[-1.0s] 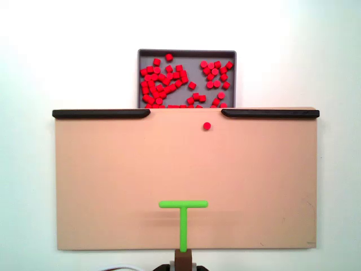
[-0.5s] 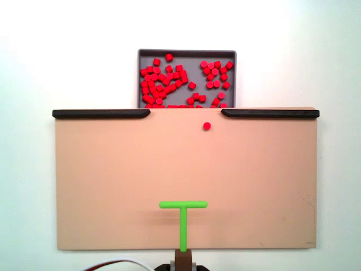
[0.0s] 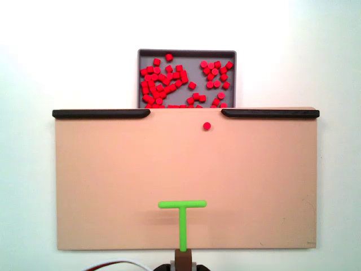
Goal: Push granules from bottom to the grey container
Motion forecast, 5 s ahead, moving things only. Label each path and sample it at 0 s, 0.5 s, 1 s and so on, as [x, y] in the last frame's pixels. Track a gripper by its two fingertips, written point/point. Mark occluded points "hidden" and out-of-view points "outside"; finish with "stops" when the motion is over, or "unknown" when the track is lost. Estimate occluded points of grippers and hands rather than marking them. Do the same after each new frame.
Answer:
red cylindrical granule: [207, 126] [207, 126] [207, 126] [207, 126] [207, 126] [207, 126] [207, 126] [207, 126] [207, 126] [207, 122] [208, 110]
green T-shaped pusher with brown handle: [183, 235] [184, 234] [184, 234] [186, 232] [192, 220] [198, 203] [200, 195] [197, 186] [196, 179] [197, 166] [195, 155]
black robot gripper: [172, 264]/[195, 264] [174, 262]/[196, 263] [174, 262]/[196, 263] [176, 259]/[198, 260] [183, 244]/[204, 244] [188, 225]/[208, 225] [191, 216]/[210, 217] [188, 207]/[208, 207] [188, 199]/[208, 199] [189, 186]/[209, 186] [186, 176]/[206, 176]

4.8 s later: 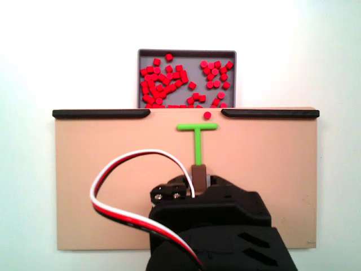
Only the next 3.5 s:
red cylindrical granule: [207, 115] [211, 101] [213, 93] stops
green T-shaped pusher with brown handle: [198, 156] [191, 154] [179, 169] [171, 210] [176, 233] stops
black robot gripper: [190, 176]/[209, 176] [182, 175]/[202, 175] [170, 193]/[191, 193] [161, 237]/[184, 237] [165, 263]/[189, 263] stops

